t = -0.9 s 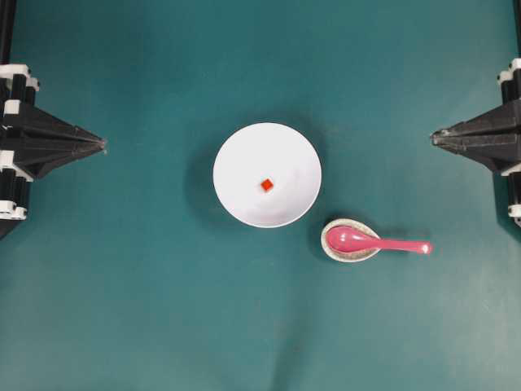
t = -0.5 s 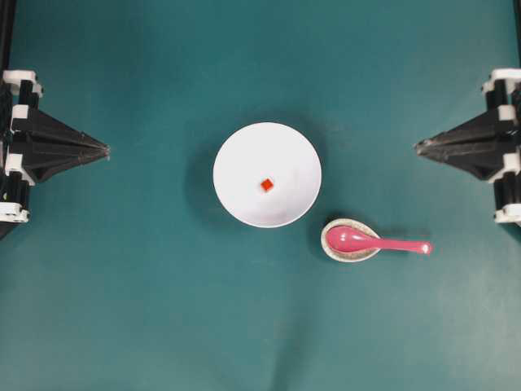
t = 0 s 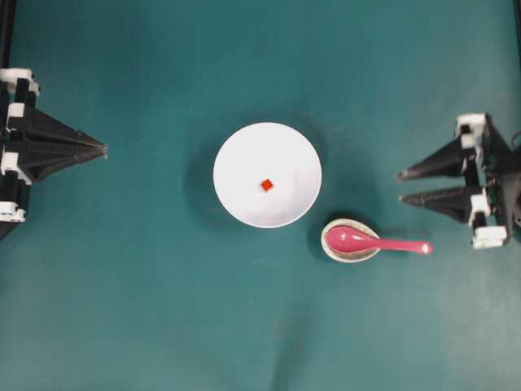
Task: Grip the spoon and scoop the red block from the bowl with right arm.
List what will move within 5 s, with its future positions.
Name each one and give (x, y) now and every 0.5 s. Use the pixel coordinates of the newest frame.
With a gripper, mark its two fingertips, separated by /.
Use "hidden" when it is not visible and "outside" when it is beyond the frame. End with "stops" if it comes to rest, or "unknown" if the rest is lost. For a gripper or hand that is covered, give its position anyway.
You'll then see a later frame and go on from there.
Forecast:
pink spoon: (371, 242) (371, 242) (371, 242) (370, 240) (368, 241) (366, 242) (331, 212) (314, 163) (308, 171) (306, 177) (291, 182)
robot's left gripper: (90, 146)/(90, 155) (92, 149)/(92, 157) (93, 149)/(93, 157) (93, 149)/(93, 157) (94, 149)/(93, 157) (95, 150)/(94, 158) (95, 150)/(95, 158) (100, 152)/(100, 160) (106, 154)/(106, 162) stops
robot's right gripper: (411, 215)/(404, 171) (404, 249)/(403, 210) (394, 266)/(396, 228) (400, 258)/(403, 221) (398, 258)/(401, 226) (397, 265)/(397, 237) (366, 228)/(368, 202) (336, 187)/(342, 167) (330, 182)/(337, 158) (327, 189)/(332, 164) (311, 194)/(315, 169)

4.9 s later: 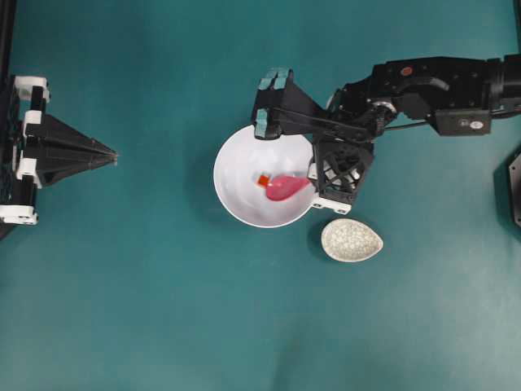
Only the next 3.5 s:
pink spoon: (295, 185) (275, 169) (272, 162) (281, 161) (286, 145) (287, 129) stops
small red block: (263, 181) (243, 170) (242, 163) (254, 158) (262, 141) (264, 124) stops
robot's right gripper: (313, 196)/(317, 171) (298, 180)/(303, 155) (286, 176)/(293, 151) (298, 184)/(306, 160) (318, 166)/(325, 140) (329, 153)/(334, 125) (329, 153)/(334, 125) unknown

